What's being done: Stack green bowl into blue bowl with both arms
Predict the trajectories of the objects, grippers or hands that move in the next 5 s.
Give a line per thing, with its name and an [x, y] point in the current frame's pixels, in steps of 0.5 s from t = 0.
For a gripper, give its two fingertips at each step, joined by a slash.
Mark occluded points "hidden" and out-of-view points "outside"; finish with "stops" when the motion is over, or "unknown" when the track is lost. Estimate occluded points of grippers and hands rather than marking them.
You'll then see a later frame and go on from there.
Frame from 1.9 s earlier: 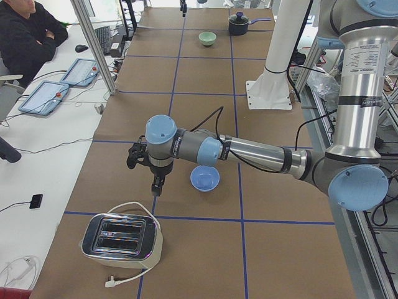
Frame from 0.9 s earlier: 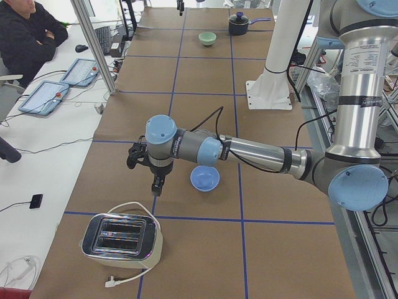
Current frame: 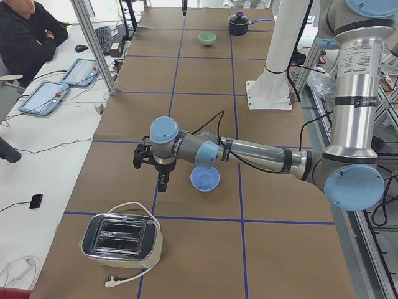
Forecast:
blue bowl: [205, 179] [205, 179] [205, 179] [205, 179] [205, 179] [205, 179] [204, 178] [201, 163] [197, 148] [195, 125] [194, 97]
robot's left gripper: [163, 189]/[167, 170] [168, 193]/[172, 174] [178, 200]/[181, 182] [184, 198]/[186, 180] [192, 199]/[195, 182] [198, 201]/[201, 184] [200, 195]/[201, 188] [200, 191]/[200, 190] [198, 171]/[198, 170] [191, 130]/[191, 130] [195, 102]/[195, 101]
robot's right gripper: [184, 18]/[183, 13] [190, 27]/[189, 23] [201, 31]/[199, 27] stops

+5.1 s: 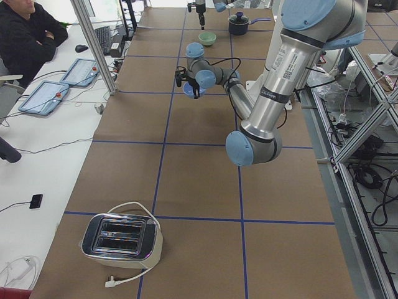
green bowl: [207, 39] [207, 39] [207, 39] [207, 39] [206, 39] [204, 39] [201, 39] [197, 37] [194, 36] [192, 36] [187, 39]
robot's left gripper: [196, 98]/[196, 98] [197, 95]/[197, 94] [198, 95]/[197, 95] [198, 96]/[198, 96] [199, 97]/[199, 97] [200, 97]/[200, 96] [200, 96]/[200, 96] [199, 96]/[199, 96] [199, 97]/[199, 96] [200, 97]/[199, 91] [198, 98]/[197, 86]
robot's right gripper: [203, 32]/[201, 28] [202, 39]/[201, 34] [204, 39]/[203, 34] [205, 39]/[204, 35] [204, 39]/[204, 38] [204, 39]/[204, 38] [198, 37]/[198, 37] [194, 36]/[194, 35] [193, 35]/[193, 35] [192, 35]/[192, 35] [187, 36]/[188, 35]

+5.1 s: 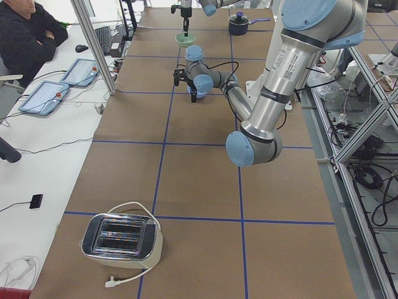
green bowl: [185, 40] [188, 50] [192, 61] [195, 71] [195, 79] [194, 81] [195, 82] [196, 83] stops
robot's left gripper: [194, 101]/[194, 89] [183, 128]/[186, 114] [175, 152]/[181, 138] [169, 168]/[177, 153] [170, 177]/[178, 160] [172, 180]/[180, 163] stops
robot's right gripper: [186, 38]/[186, 38] [189, 52]/[189, 52] [194, 62]/[195, 62] [197, 70]/[198, 70] [196, 76]/[196, 75] [194, 80]/[194, 80] [195, 81]/[195, 80] [196, 79]/[197, 79] stops

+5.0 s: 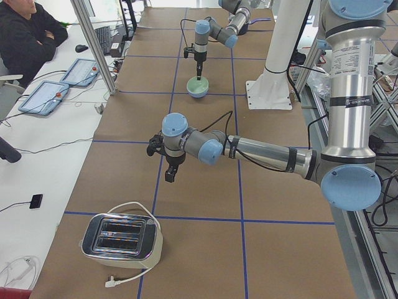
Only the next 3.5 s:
robot's left gripper: [172, 180]/[180, 163] [172, 180]/[180, 164] [170, 181]/[178, 164] [165, 192]/[173, 174] [158, 213]/[168, 193] stops
robot's right gripper: [198, 81]/[198, 78] [189, 73]/[190, 66] [172, 47]/[173, 42] [167, 31]/[167, 26] [169, 20]/[167, 15] [177, 17]/[175, 12] [181, 16]/[180, 12] [179, 14]/[177, 10]

